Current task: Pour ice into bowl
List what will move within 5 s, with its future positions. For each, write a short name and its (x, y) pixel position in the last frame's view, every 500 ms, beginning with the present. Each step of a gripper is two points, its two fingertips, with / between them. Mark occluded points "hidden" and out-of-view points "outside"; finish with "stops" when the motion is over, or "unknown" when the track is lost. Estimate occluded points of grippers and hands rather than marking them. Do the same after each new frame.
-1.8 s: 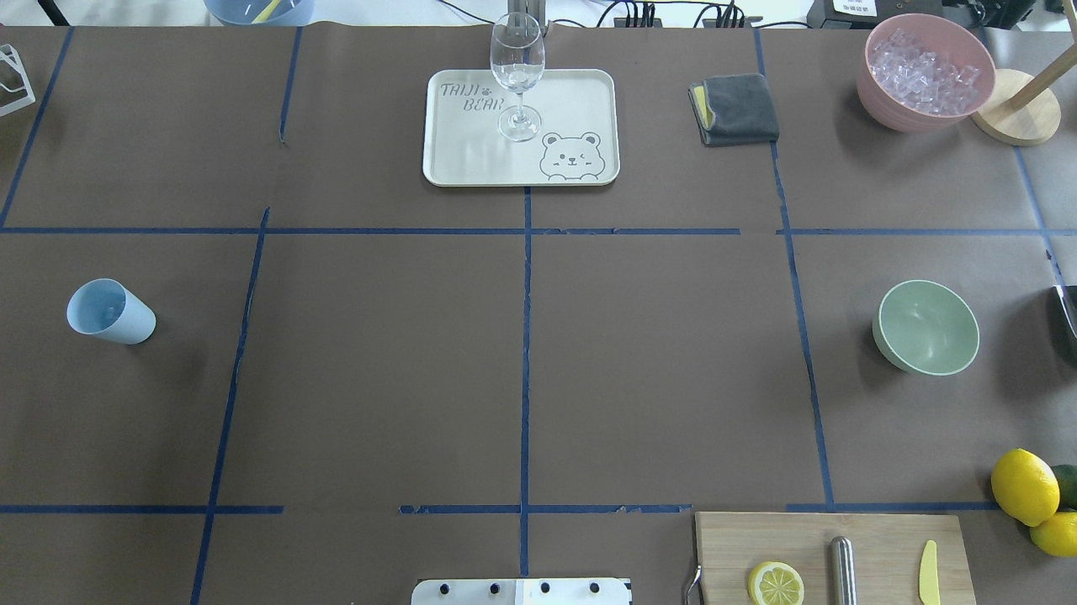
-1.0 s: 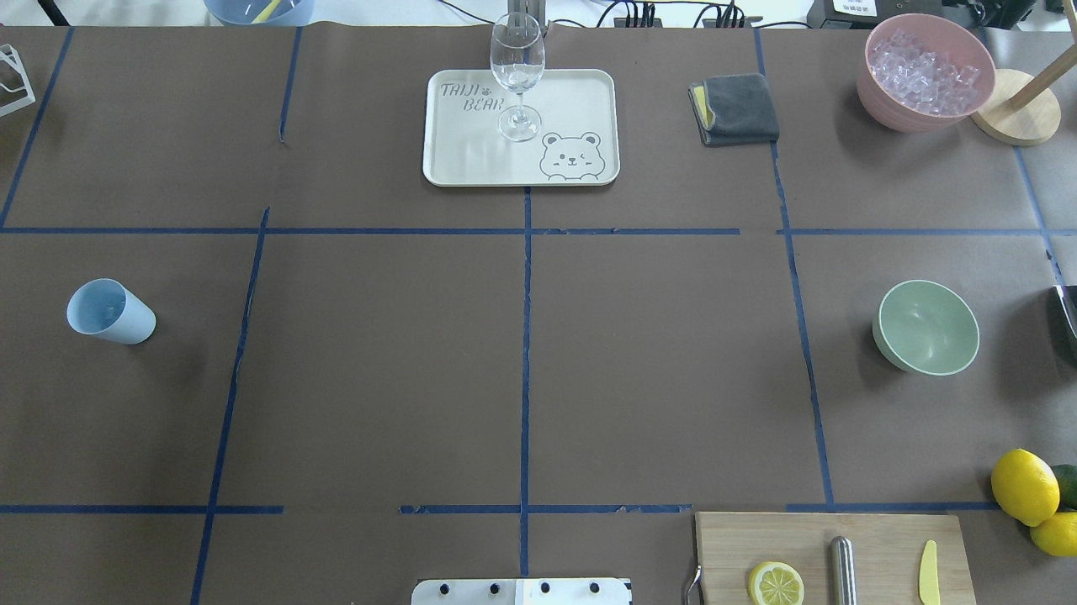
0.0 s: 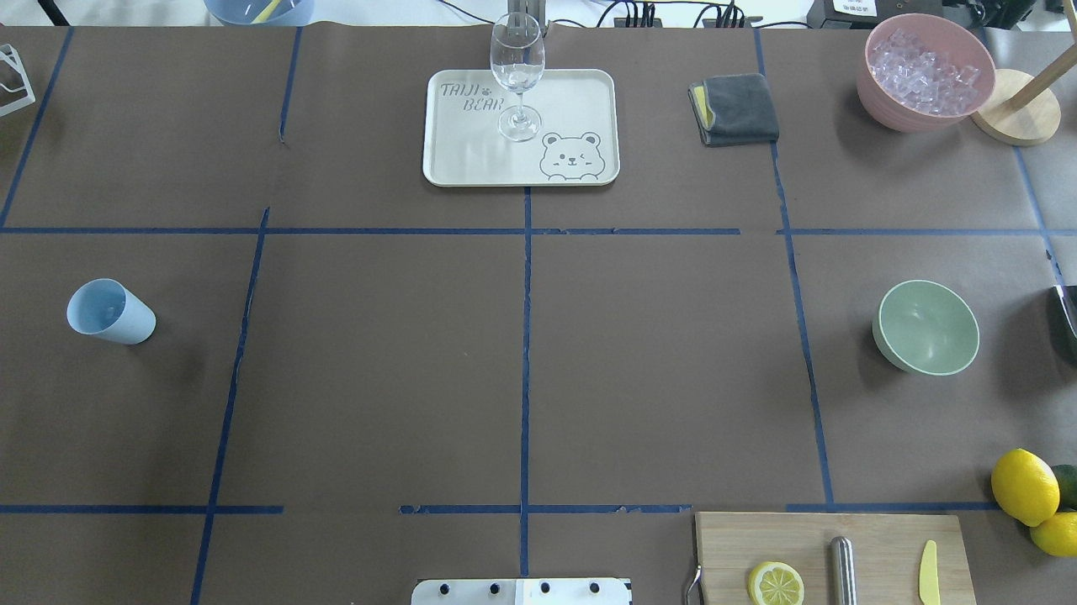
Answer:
green bowl: (926, 328) (926, 328) (926, 328) (926, 328) (926, 328) (926, 329) (926, 331) (909, 316) (892, 299) (731, 285) (580, 289)
robot's right gripper: outside outside outside (1034, 251)/outside (939, 303)/(996, 295) (947, 333)/(998, 325) (952, 335)/(970, 332) (955, 326)/(958, 325) (917, 294)/(920, 294) (779, 271)/(782, 271) (614, 300)/(617, 301)

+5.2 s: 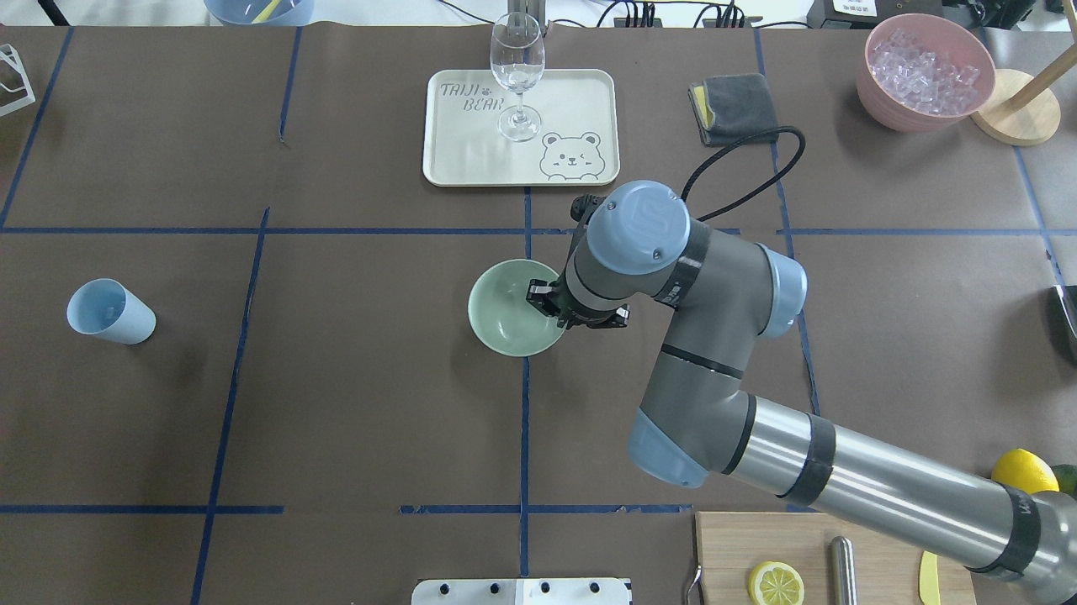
robot's left gripper: outside outside outside outside outside outside outside outside outside outside outside/(18, 113)
robot's right gripper: (566, 319)/(569, 320) (547, 332)/(550, 333) (554, 330)/(557, 331) (566, 327)/(570, 328) (551, 316)/(591, 327) (597, 247)/(662, 261) (762, 203)/(832, 203) (978, 205)/(1045, 187) outside stops

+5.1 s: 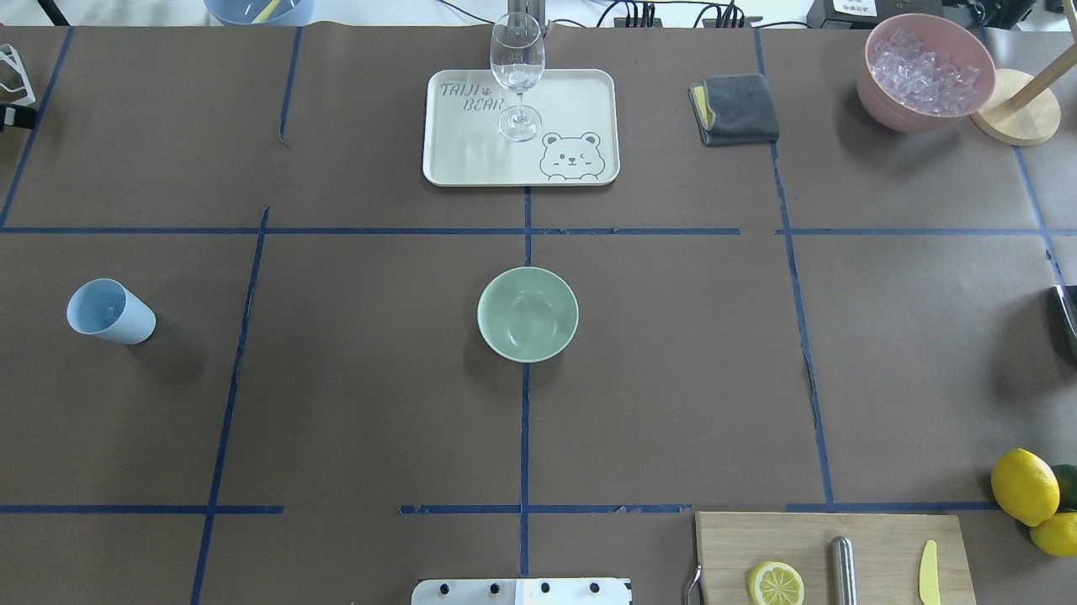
robot's left gripper: outside/(37, 122) (31, 149)/(92, 164) (31, 175)/(97, 185) (34, 208)/(107, 214) (38, 245)/(109, 248) (46, 267)/(116, 269) (48, 277)/(117, 279) (57, 292)/(125, 295) (63, 304)/(130, 307) (76, 312)/(142, 314) (87, 315)/(152, 317)

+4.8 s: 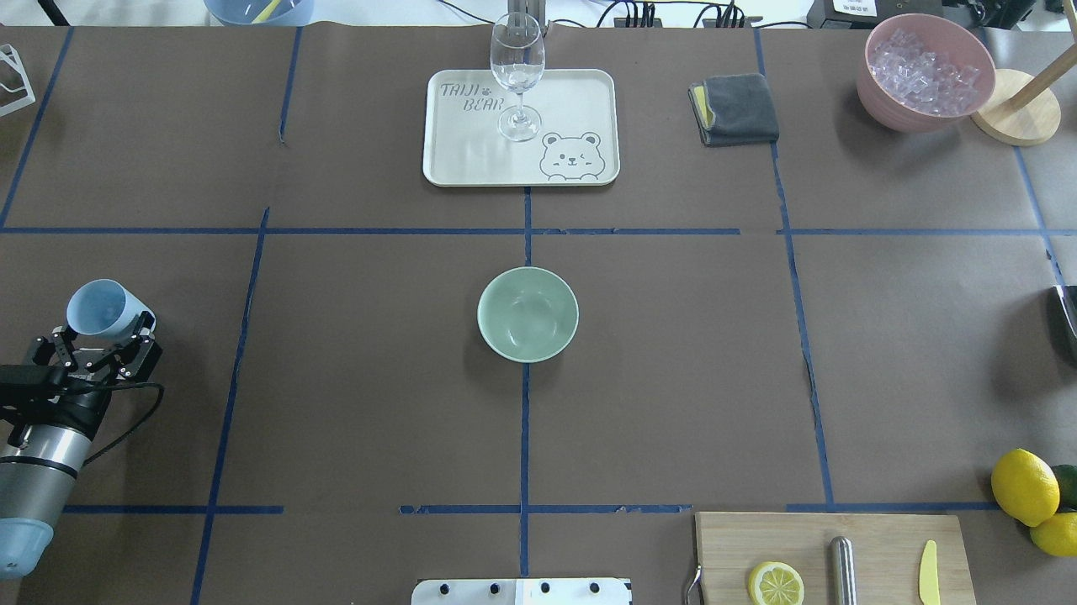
light blue cup: (111, 313) (111, 313) (111, 313) (111, 313) (111, 307) (127, 293) (182, 263) (276, 229) (385, 217) (437, 238) (454, 258)
clear ice cubes: hidden hidden hidden hidden hidden hidden hidden hidden (385, 224) (437, 243) (453, 259)
robot's left gripper: (83, 314)/(149, 316) (88, 316)/(153, 318) (88, 316)/(153, 319) (86, 313)/(149, 315) (98, 307)/(145, 307) (106, 299)/(152, 301) (170, 255)/(217, 267) (271, 222)/(316, 239) (377, 208)/(423, 227) (417, 227)/(459, 254) (440, 240)/(470, 274)

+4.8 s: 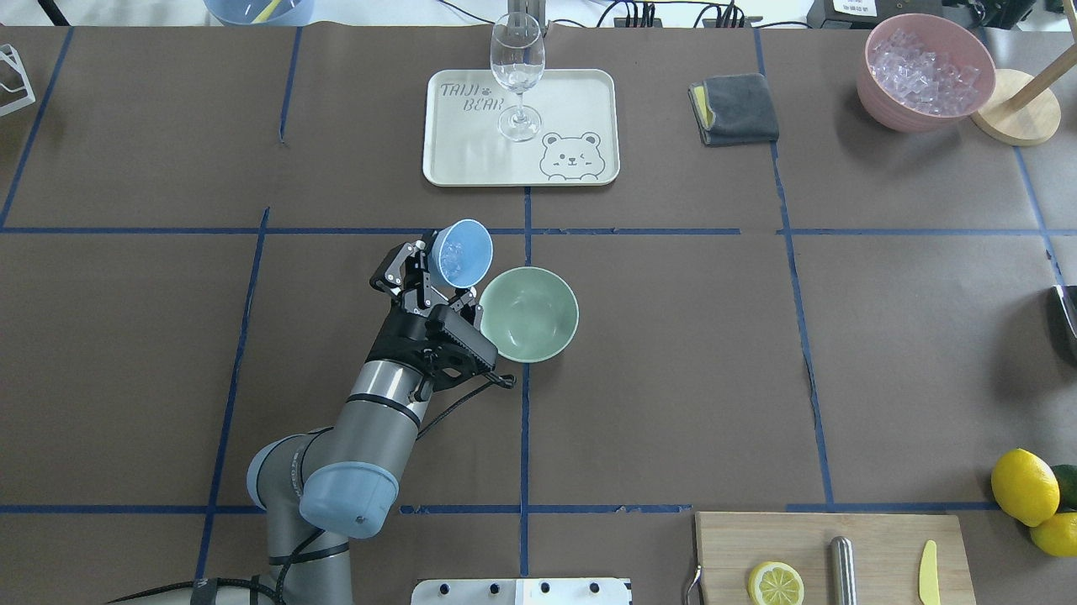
light blue cup: (456, 255) (452, 263) (448, 270) (451, 267) (453, 266) (454, 263) (447, 215) (399, 191) (329, 189) (250, 185) (151, 186)
clear ice cubes: (453, 259) hidden hidden (523, 314) (529, 321) stops
robot's left gripper: (435, 235)/(470, 267) (440, 243)/(457, 277) (453, 247)/(450, 277) (461, 246)/(445, 273) (469, 247)/(446, 272) (469, 244)/(447, 269) (456, 199)/(450, 230) (401, 106)/(403, 148) (339, 127)/(359, 176) (248, 167)/(284, 211) (125, 170)/(176, 194)

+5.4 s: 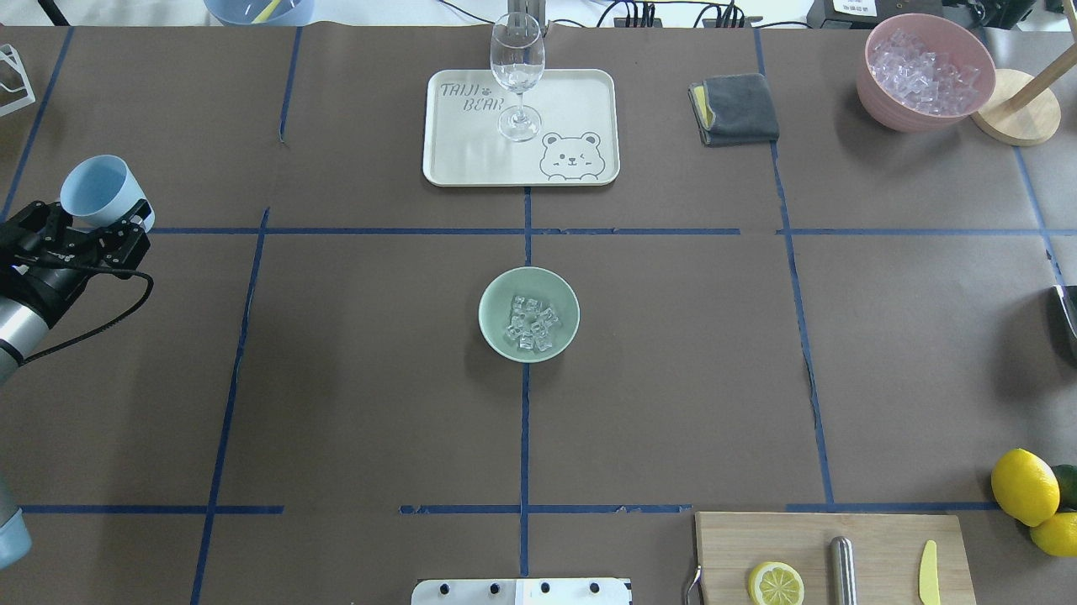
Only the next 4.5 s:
light blue cup: (106, 195) (99, 229) (92, 263) (89, 288) (90, 304) (98, 313) stops
robot's left gripper: (97, 192)/(148, 206) (104, 241)/(151, 245) (89, 266)/(137, 270) (72, 288)/(121, 292) (78, 303)/(127, 308) (83, 310)/(133, 315) (57, 304)/(125, 309) (43, 293)/(111, 295) (67, 273)/(138, 285) (68, 211)/(137, 244)

